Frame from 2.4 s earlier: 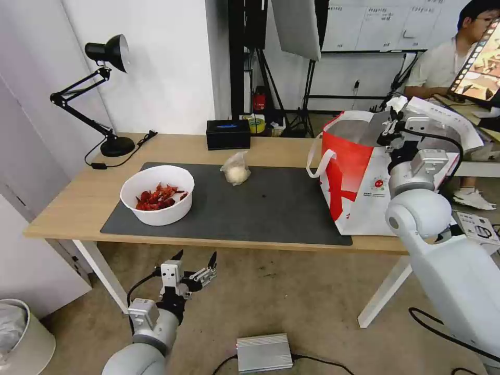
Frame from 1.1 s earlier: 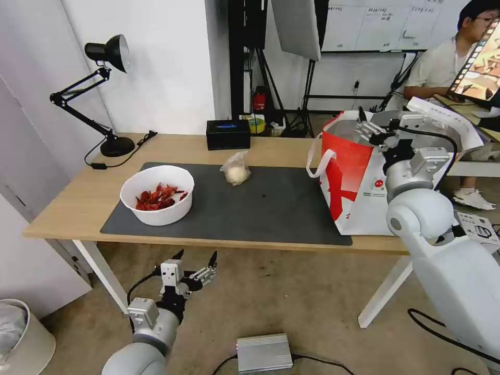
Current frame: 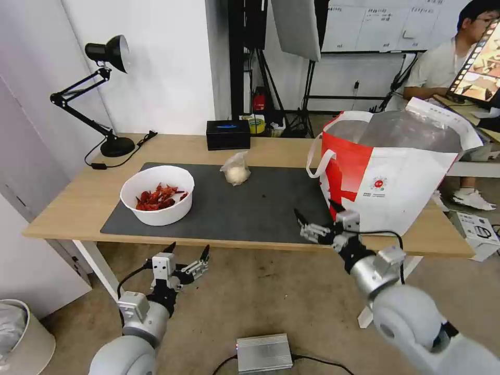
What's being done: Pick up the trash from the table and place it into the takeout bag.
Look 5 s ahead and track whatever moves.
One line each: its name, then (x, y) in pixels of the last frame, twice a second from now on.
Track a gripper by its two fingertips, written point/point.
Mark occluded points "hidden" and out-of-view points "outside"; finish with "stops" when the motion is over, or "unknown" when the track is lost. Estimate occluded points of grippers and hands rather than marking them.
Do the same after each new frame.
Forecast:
robot's left gripper: (174, 244)/(209, 246) (173, 243)/(208, 245) (173, 245)/(208, 247) (171, 246)/(206, 247) (166, 242)/(201, 242) (160, 247)/(196, 247) (158, 250)/(193, 249) (159, 255)/(195, 255) stops
robot's right gripper: (329, 201)/(296, 211) (336, 237)/(302, 244) (337, 248)/(302, 255) (331, 225)/(296, 232) (291, 185)/(261, 191) (267, 160)/(239, 165) (258, 157)/(232, 160) (249, 158)/(224, 162) (250, 168)/(226, 173) (248, 168)/(229, 172) (243, 169)/(237, 170)

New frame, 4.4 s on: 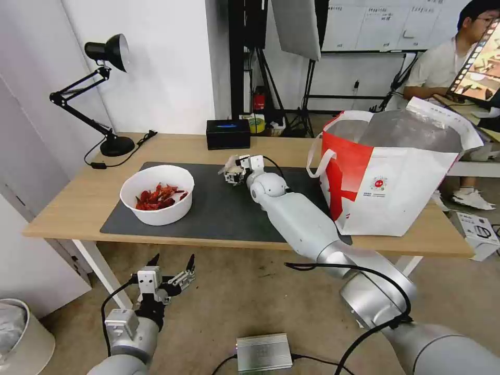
bun in clear plastic bag: (234, 170) (236, 170) (238, 171) (241, 159) (253, 157) (267, 140) (307, 119) (351, 104) (379, 115) (386, 129) (395, 135)
robot's right gripper: (249, 169)/(227, 173) (244, 168)/(235, 170) (241, 172)/(241, 172) (241, 159)/(241, 159) (258, 155)/(258, 155) (271, 138)/(271, 138) (312, 116)/(312, 116) (356, 101)/(356, 101) (384, 117)/(384, 117) (398, 122)/(385, 123) (407, 124)/(378, 127)

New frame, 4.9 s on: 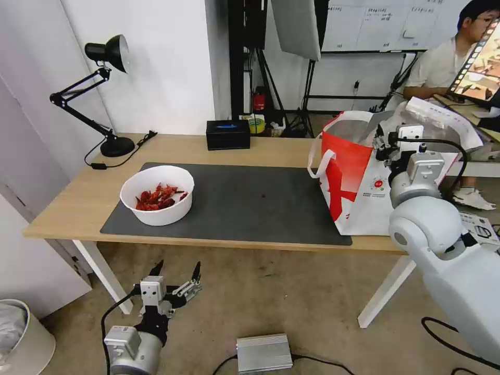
robot's left gripper: (161, 263)/(200, 263) (160, 261)/(199, 262) (159, 262)/(198, 262) (156, 260)/(195, 260) (156, 258)/(195, 258) (157, 255)/(194, 254) (157, 253)/(194, 253) (133, 237)/(171, 234) (103, 201)/(141, 199) (98, 192)/(135, 190) (88, 187)/(122, 184)
robot's right gripper: (404, 125)/(380, 127) (419, 124)/(371, 128) (407, 116)/(359, 121) (338, 147)/(301, 155) (330, 204)/(295, 214) (333, 239)/(298, 246) stops

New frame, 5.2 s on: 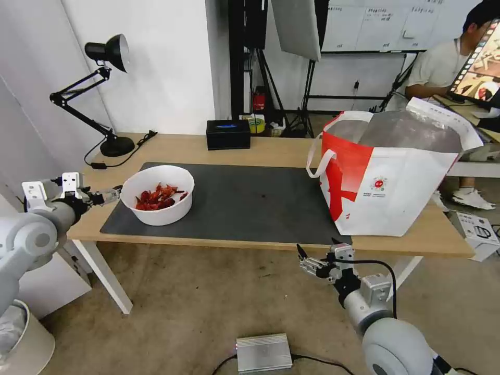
white bowl of crayfish shells: (157, 195) (157, 195) (157, 195) (159, 199) (158, 202) (161, 200) (171, 192) (189, 182) (210, 177) (234, 168) (265, 150)
robot's left gripper: (88, 188)/(122, 185) (103, 194)/(134, 191) (110, 197)/(141, 195) (119, 195)/(134, 194) (129, 195)/(130, 195) (124, 188)/(124, 188) (141, 169)/(141, 169) (159, 160)/(159, 160) (178, 156)/(178, 156) (204, 146)/(204, 146) (230, 130)/(231, 130)

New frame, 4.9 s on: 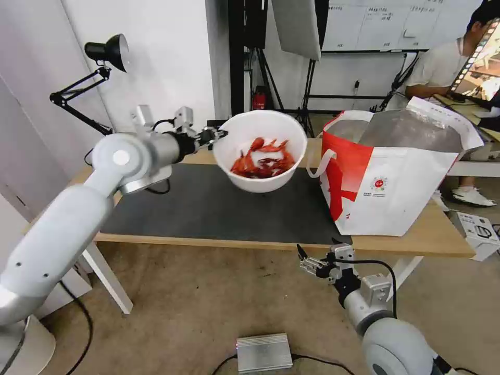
white bowl of crayfish shells: (260, 151) (286, 145) (303, 132) (319, 116) (336, 105) (348, 104) (356, 103) (363, 100) (374, 93) (377, 101) (376, 113)
robot's left gripper: (225, 133)/(225, 133) (252, 130)/(252, 129) (265, 120)/(265, 120) (277, 99)/(277, 99) (297, 92)/(297, 92) (304, 92)/(305, 92) (313, 93)/(313, 93) (317, 94)/(317, 94) (328, 85)/(328, 85) (330, 94)/(330, 94) (328, 102)/(328, 102)

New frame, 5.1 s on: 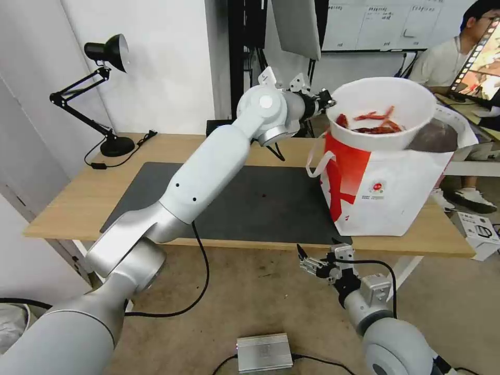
robot's left gripper: (335, 102)/(336, 101) (328, 106)/(347, 93) (308, 111)/(340, 89) (274, 127)/(302, 111) (224, 134)/(252, 126) (173, 146)/(204, 147) (134, 169)/(168, 171) (118, 198)/(153, 198) (104, 226)/(141, 224) (111, 239)/(146, 238) (109, 234)/(144, 232)

